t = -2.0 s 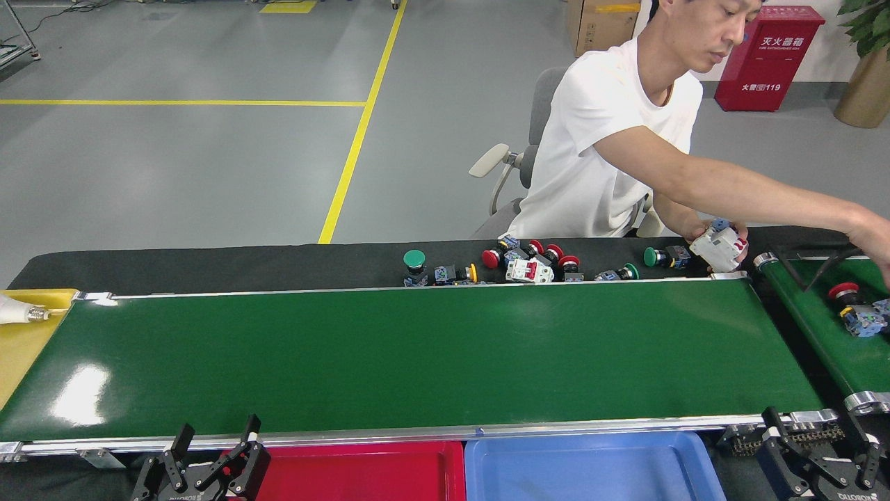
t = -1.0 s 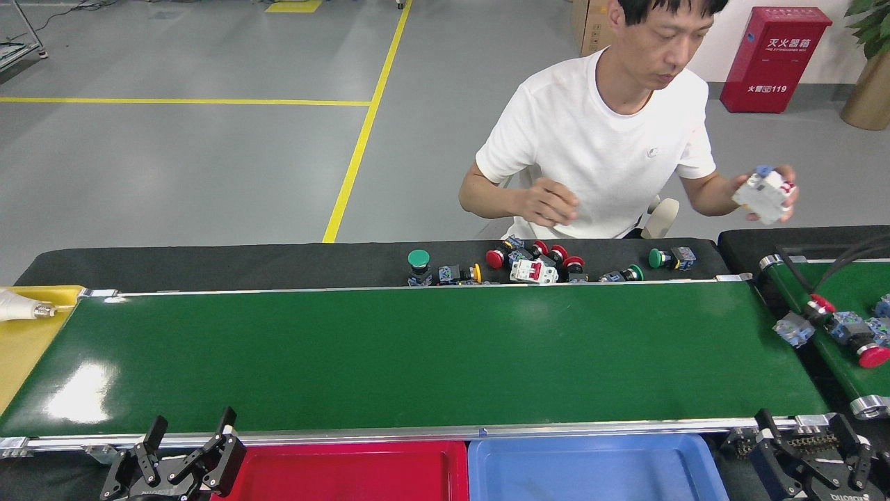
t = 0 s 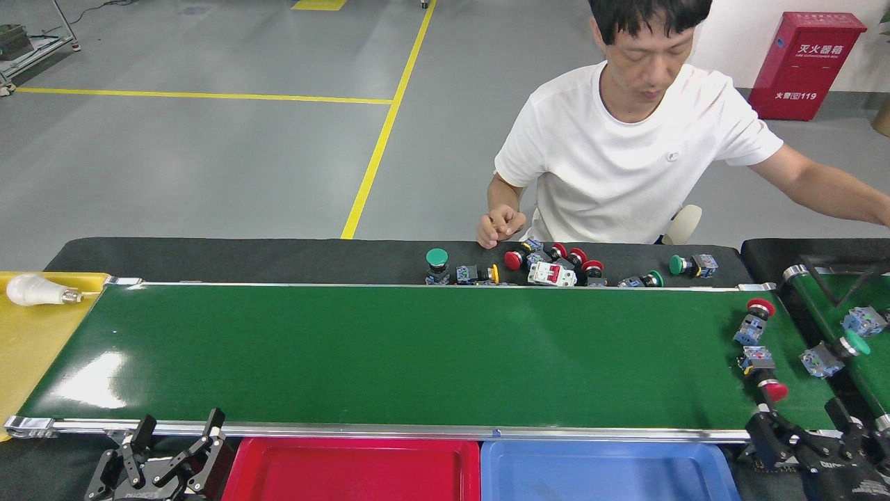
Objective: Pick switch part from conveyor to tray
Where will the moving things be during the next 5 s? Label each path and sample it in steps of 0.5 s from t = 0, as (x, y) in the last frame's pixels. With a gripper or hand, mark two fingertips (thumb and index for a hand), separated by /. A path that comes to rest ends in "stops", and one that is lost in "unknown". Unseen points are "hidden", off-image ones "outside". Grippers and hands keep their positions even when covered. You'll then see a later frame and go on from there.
red push-button switch: (762, 373) (735, 374) (697, 366) (594, 397) (468, 469) (422, 489) (416, 490) (424, 488) (425, 488) (424, 488) (417, 488)
green push-button switch: (834, 354) (774, 364) (730, 358) (695, 349) (671, 353) (639, 352) (597, 348) (576, 351) (539, 349) (522, 361) (473, 462)
red push-button switch: (754, 321) (730, 323) (701, 323) (672, 323) (649, 326) (620, 325) (581, 322) (560, 324) (531, 322) (501, 319) (463, 317)
white circuit breaker: hidden hidden hidden (883, 330) (868, 338) (836, 344) (777, 334) (755, 341) (725, 342) (690, 340) (648, 335)
green push-button switch: (869, 321) (832, 321) (768, 317) (723, 314) (702, 316) (673, 316) (634, 312) (614, 314) (588, 313) (556, 311) (518, 309)
red push-button switch: (526, 259) (530, 257) (531, 256) (532, 258) (551, 247) (602, 225) (852, 311) (831, 373) (798, 374) (761, 372) (719, 364)
red push-button switch: (570, 259) (574, 257) (576, 255) (578, 257) (591, 241) (630, 205) (884, 271) hidden (879, 342) (881, 331) (853, 331)
red push-button switch: (544, 249) (550, 247) (555, 247) (556, 250) (574, 232) (628, 191) (876, 245) (886, 327) (885, 353) (836, 366) (786, 384)
red push-button switch: (594, 273) (598, 275) (598, 275) (596, 275) (600, 276) (601, 276) (592, 264) (606, 264) (605, 261) (597, 262) (607, 260)
green push-button switch: (641, 281) (638, 279) (625, 274) (622, 274) (625, 275) (621, 274) (614, 269) (622, 271) (623, 269) (617, 266) (618, 255)
human hand on the left: (508, 230)/(501, 235) (567, 232)/(566, 244) (578, 245)/(581, 260) (581, 247)/(575, 259) (593, 231)/(595, 241) (632, 192)/(648, 197) (876, 246)/(889, 261) (859, 276)/(871, 291) (600, 243)/(589, 254) (612, 243)/(606, 256) (614, 250)/(621, 259)
human hand on the right: outside (678, 234)/(691, 242) (617, 252)/(632, 270) (603, 252)/(616, 277) (602, 258)/(606, 275) (590, 261)/(601, 278) (582, 251)/(585, 269) (595, 259)/(600, 274) (590, 256)/(596, 269) (609, 255)/(613, 272) (632, 250)/(639, 268)
robot's left gripper: (159, 420)/(222, 415) (157, 420)/(221, 418) (158, 422)/(221, 420) (148, 421)/(212, 418) (155, 418)/(220, 419) (154, 412)/(221, 416) (150, 417)/(215, 421) (160, 419)/(222, 421) (163, 422)/(224, 424) (153, 424)/(215, 426) (252, 370)/(307, 395)
robot's right gripper: (834, 407)/(767, 397) (748, 377)/(696, 372) (694, 358)/(686, 358) (590, 371)/(585, 374) (467, 453)/outside (610, 343)/(562, 362) (750, 422)/(688, 418) (634, 356)/(581, 366) (548, 340)/(522, 349) (518, 342)/(517, 342) (463, 448)/(439, 496)

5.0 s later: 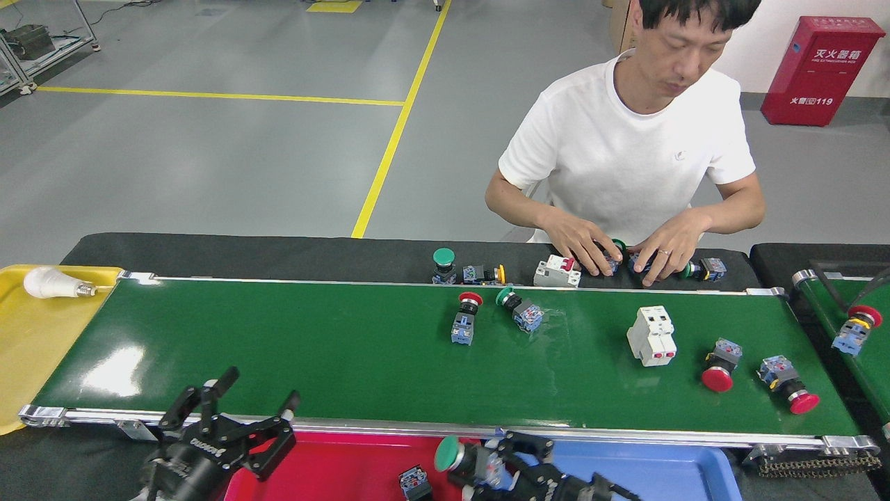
red push-button switch: (417, 488) (415, 487) (407, 489) (405, 490) (413, 488) (425, 485) (429, 485) (424, 486) (403, 490) stops
red push-button switch: (466, 317) (434, 317) (391, 320) (355, 325) (323, 358) (292, 449) (283, 457) (272, 464) (249, 476) stops
white circuit breaker: (651, 335) (617, 332) (572, 329) (536, 327) (514, 331) (501, 336) (490, 319) (507, 325) (583, 457) (614, 494) (627, 491)
green push-button switch: (520, 309) (489, 309) (447, 308) (415, 309) (397, 307) (387, 304) (366, 301) (330, 301) (271, 312) (236, 313) (222, 311)
yellow push-button switch: (642, 263) (640, 253) (794, 263) (881, 305) (874, 323) (868, 346) (816, 384) (766, 384) (702, 366) (663, 363) (631, 363)
red push-button switch: (722, 365) (687, 362) (641, 356) (605, 353) (586, 357) (574, 361) (551, 362) (504, 360) (450, 356) (414, 358) (383, 358)
red push-button switch: (857, 330) (806, 350) (761, 362) (723, 359) (705, 367) (695, 377) (669, 378) (627, 374) (567, 363) (531, 363) (499, 363)
green push-button switch: (444, 266) (438, 266) (425, 268) (420, 268) (433, 267) (452, 266) (459, 266) (451, 266) (420, 267) (439, 265) (478, 254)
white circuit breaker with red tab: (556, 273) (552, 271) (538, 269) (533, 269) (548, 269) (576, 262) hidden (884, 341) (834, 329) (737, 344) (705, 344)
red push-button switch: (788, 384) (752, 380) (704, 371) (667, 368) (646, 375) (633, 381) (606, 381) (566, 378) (508, 373) (471, 373) (439, 373)
red push-button switch: (606, 262) (623, 243) (756, 255) (821, 305) (782, 322) (735, 334) (712, 335) (673, 332) (610, 320) (576, 319) (546, 319)
green push-button switch: (616, 256) (641, 238) (779, 257) (846, 326) (809, 349) (763, 376) (730, 382) (687, 376) (624, 363) (587, 362) (555, 362)
yellow push-button switch: (484, 276) (478, 275) (464, 274) (460, 274) (473, 274) (493, 276) (499, 276) (492, 275) (460, 274) (466, 274) (499, 264)
human hand on the left: (612, 250)/(620, 259) (641, 239)/(635, 256) (761, 236)/(774, 256) (759, 258)/(756, 292) (568, 259)/(543, 266) (565, 237)/(555, 257) (573, 242)/(565, 260) (561, 241)/(553, 255) (497, 222)/(479, 235) (453, 256)/(429, 279) (479, 258)/(465, 275)
human hand on the right: (631, 250)/(638, 269) (648, 239)/(651, 258) (777, 226)/(792, 253) (778, 246)/(798, 273) (587, 242)/(589, 258) (585, 252)/(588, 271) outside (866, 264)/(869, 278) (562, 252)/(565, 267) (481, 257)/(482, 273) (502, 249)/(502, 273)
robot's left gripper: (240, 373)/(295, 396) (357, 347)/(406, 375) (360, 325)/(408, 347) (367, 325)/(383, 331) (322, 363)/(329, 366) (268, 446)/(322, 473) (222, 435)/(282, 450) (185, 393)/(246, 396) (210, 340)/(267, 341) (222, 313)/(275, 312) (216, 313)/(238, 312)
robot's right gripper: (471, 442)/(453, 473) (457, 450)/outside (634, 348)/(582, 355) (657, 379)/(598, 381) (554, 336)/(499, 343) (527, 324)/(475, 334) (496, 300)/(478, 304) (507, 304)/(488, 310) (586, 429)/(570, 444) (650, 425)/(614, 462) (712, 344)/(659, 346)

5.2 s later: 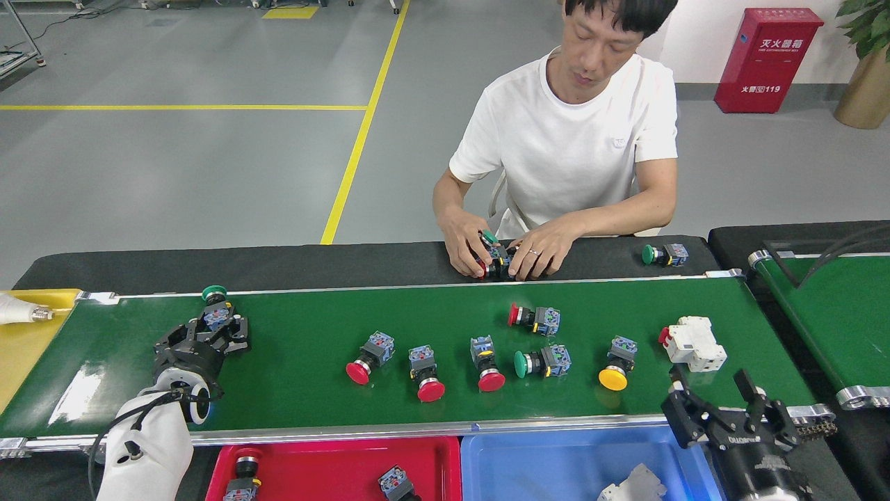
red push-button switch: (399, 490) (405, 488) (421, 486) (421, 486) (421, 486) (420, 486) (411, 488) (406, 487) (418, 486) (428, 484) (428, 484)
red push-button switch: (243, 479) (252, 473) (270, 465) (269, 465) (270, 466) (269, 465) (258, 471) (254, 472) (267, 465) (278, 459) (277, 460)
white circuit breaker: (633, 490) (639, 494) (667, 498) (667, 498) (667, 498) (665, 498) (647, 498) (638, 496) (658, 498) (676, 500) (675, 499)
green push-button switch: (217, 310) (241, 330) (300, 457) (343, 496) (343, 496) (339, 497) (327, 499) (323, 500) (332, 498) (341, 497) (340, 498)
yellow push-button switch: (617, 363) (600, 367) (589, 370) (558, 379) (526, 404) hidden hidden hidden hidden hidden hidden
red push-button switch: (370, 358) (351, 357) (340, 351) (308, 349) (280, 348) (250, 347) (206, 348) (191, 342) (265, 400) (333, 450) (335, 448)
red push-button switch: (492, 269) (555, 261) (756, 325) (752, 372) (721, 372) (688, 370) (640, 363) (604, 360) (588, 362) (577, 357) (534, 370)
red push-button switch: (487, 363) (467, 365) (453, 365) (419, 364) (389, 363) (358, 362) (313, 364) (278, 366) (264, 359) (247, 352) (217, 351)
green push-button switch: (494, 249) (545, 235) (708, 281) (706, 282) (753, 311) (776, 357) (725, 348) (689, 343) (675, 350) (659, 356) (628, 354)
white circuit breaker with red tab: (693, 344) (677, 348) (668, 360) (635, 360) (604, 359) (571, 357) (525, 352) (491, 351) (474, 351) (456, 352) (425, 350)
red push-button switch: (426, 373) (406, 374) (391, 370) (357, 369) (328, 368) (297, 367) (253, 365) (231, 358) (222, 347) (209, 338) (180, 338)
red push-button switch: (534, 319) (517, 322) (508, 323) (477, 321) (450, 321) (420, 321) (376, 321) (343, 323) (330, 318) (316, 313) (288, 313)
green push-button switch: (542, 362) (523, 365) (510, 367) (476, 367) (446, 365) (414, 364) (368, 365) (334, 366) (318, 361) (301, 356) (271, 355)
yellow push-button switch: (512, 260) (565, 244) (740, 296) (707, 329) (678, 328) (647, 326) (601, 321) (567, 319) (554, 321) (538, 322) (509, 321)
green push-button switch: hidden hidden (766, 301) (787, 324) (767, 351) (736, 350) (687, 343) (652, 339) (638, 343) (621, 348) (589, 347)
human hand on the left: (489, 259)/(480, 273) (546, 250)/(540, 266) (703, 273)/(722, 307) (711, 269)/(722, 305) (756, 280)/(784, 307) (807, 309)/(837, 330) outside outside outside outside outside
human hand on the right: (510, 246)/(510, 273) (573, 236)/(573, 267) (730, 289)/(772, 316) (743, 275)/(765, 287) (642, 232)/(654, 242) (576, 234)/(584, 241) outside outside outside outside outside
robot's left gripper: (223, 313)/(227, 312) (253, 349)/(258, 350) (280, 446)/(325, 489) (197, 424)/(254, 442) (141, 403)/(201, 407) (195, 352)/(250, 360) (193, 329)/(235, 334) (199, 340)/(202, 340) (230, 362)/(234, 363) (325, 438)/(374, 480) (202, 424)/(260, 440)
robot's right gripper: (739, 377)/(679, 373) (661, 379)/(604, 381) (593, 357)/(566, 358) (569, 342)/(563, 342) (453, 427)/(442, 439) (398, 446)/outside (624, 347)/(570, 352) (676, 406)/(616, 405) (633, 364)/(576, 365) (582, 354)/(570, 355) (571, 348)/(559, 351)

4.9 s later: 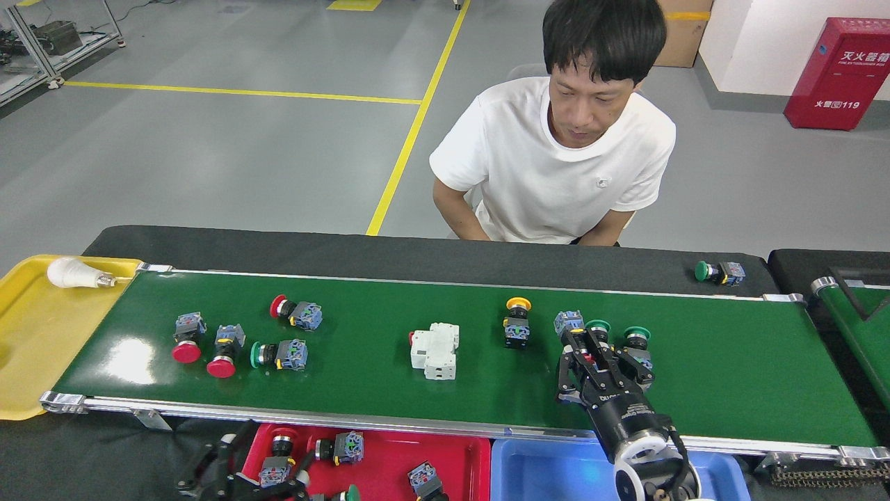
red push-button switch: (278, 459) (275, 462) (270, 463) (265, 464) (267, 463) (282, 456) (285, 454) (279, 457) (273, 460) (266, 463) (257, 468)
white circuit breaker: (676, 500) (673, 498) (673, 498) hidden hidden (679, 499) (683, 500) (677, 499) (671, 498) (661, 496) (650, 494)
green push-button switch: (341, 498) (335, 498) (284, 487) (279, 487) (281, 487) (293, 479) (294, 476) (289, 479) (286, 482) (279, 485) (274, 489)
red push-button switch: (337, 448) (332, 449) (329, 450) (324, 451) (325, 451) (340, 444) (343, 443) (336, 445) (332, 447) (324, 449) (316, 453)
red push-button switch: (574, 338) (414, 466) hidden hidden hidden hidden hidden hidden hidden hidden hidden
red push-button switch: (225, 351) (190, 351) (158, 352) (150, 354) (184, 355) (308, 440) (354, 480) (350, 489) (347, 490) (338, 490) (330, 492)
green push-button switch: (637, 355) (600, 352) (565, 349) (530, 347) (499, 347) (484, 345) (477, 336) (450, 386) (406, 477) hidden hidden
white circuit breaker with red tab: (434, 351) (398, 349) (366, 349) (332, 349) (303, 348) (292, 339) (271, 336) (235, 338) (200, 339) (164, 342) (162, 335)
red push-button switch: (188, 338) (155, 338) (121, 340) (82, 349) (46, 360) (59, 347) (67, 342) (56, 348) (46, 354) (31, 364) (10, 367)
red push-button switch: (296, 313) (263, 312) (232, 312) (210, 311) (209, 304) (205, 294) (188, 290) (154, 292) (119, 295) (72, 315) (34, 336)
green push-button switch: (280, 355) (244, 355) (215, 349) (205, 340) (219, 336) (212, 332) (194, 329) (159, 331) (123, 334) (82, 340) (42, 354)
yellow push-button switch: (517, 321) (482, 321) (451, 319) (418, 318) (389, 317) (377, 313) (356, 310) (321, 311) (286, 312) (248, 314) (214, 318)
green push-button switch: (598, 347) (562, 346) (529, 343) (493, 341) (463, 340) (451, 334) (435, 322) (403, 318) (368, 317) (330, 318) (290, 321)
human hand on the left: outside outside outside outside outside outside (285, 201)/(286, 209) (141, 240)/(116, 249) (76, 286)/(39, 296) (74, 295)/(24, 323) (29, 331)/(4, 327)
robot's left gripper: (253, 425)/(308, 452) (138, 408)/(199, 411) (131, 370)/(190, 369) (148, 339)/(151, 339) (188, 349)/(191, 349) (326, 439)/(340, 450) (315, 435)/(366, 476) (138, 413)/(200, 417) (163, 360)/(220, 361) (135, 347)/(191, 341) (163, 338)/(168, 338)
robot's right gripper: (585, 335)/(572, 337) (450, 435)/(418, 477) (476, 381)/(434, 422) (676, 360)/(618, 358) (634, 359)/(576, 363) (507, 349)/(458, 364) (485, 329)/(469, 333) (497, 338)/(481, 345) (428, 427)/(399, 482) (543, 329)/(502, 353) (753, 358)/(691, 352)

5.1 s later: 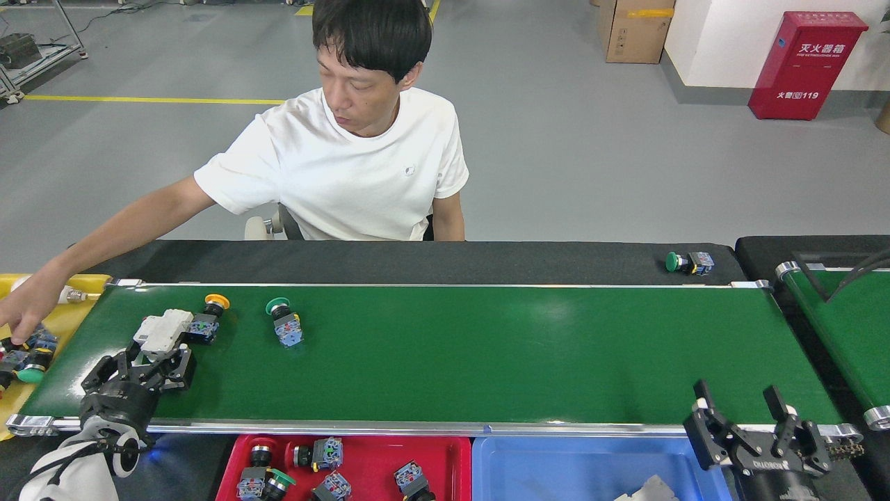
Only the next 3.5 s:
white circuit breaker with red tab: (163, 334) (286, 396) (432, 466) hidden hidden hidden hidden hidden
red push-button switch: (7, 367) (59, 317) (151, 256) (546, 271) (573, 274) stops
red push-button switch: (28, 340) (69, 302) (149, 255) (561, 266) (622, 277) stops
green push-button switch: (36, 356) (87, 303) (176, 238) (547, 260) (598, 258) stops
yellow push-button switch: (209, 319) (194, 324) (167, 327) (139, 328) (113, 327) (86, 327) (51, 336) (17, 356)
green push-button switch: (284, 321) (254, 323) (225, 323) (197, 324) (170, 323) (145, 321) (116, 321) (95, 321)
human hand on the left: (19, 338)/(0, 327) (78, 296)/(62, 296) (191, 234)/(166, 254) (557, 264)/(577, 260) (513, 255)/(528, 261) (456, 244)/(460, 264) (393, 239)/(390, 250) (245, 221)/(222, 224)
robot's left gripper: (164, 337)/(170, 337) (197, 410)/(205, 411) (418, 456)/(425, 467) outside (493, 456)/outside (225, 397)/(282, 418) (132, 433)/(193, 436) (97, 448)/(161, 449)
robot's right gripper: (766, 384)/(701, 379) (779, 402)/(712, 396) (784, 399)/(716, 395) (776, 398)/(709, 396) (776, 398)/(709, 396) (775, 399)/(708, 396) (773, 401)/(706, 398) (819, 404)/(748, 395)

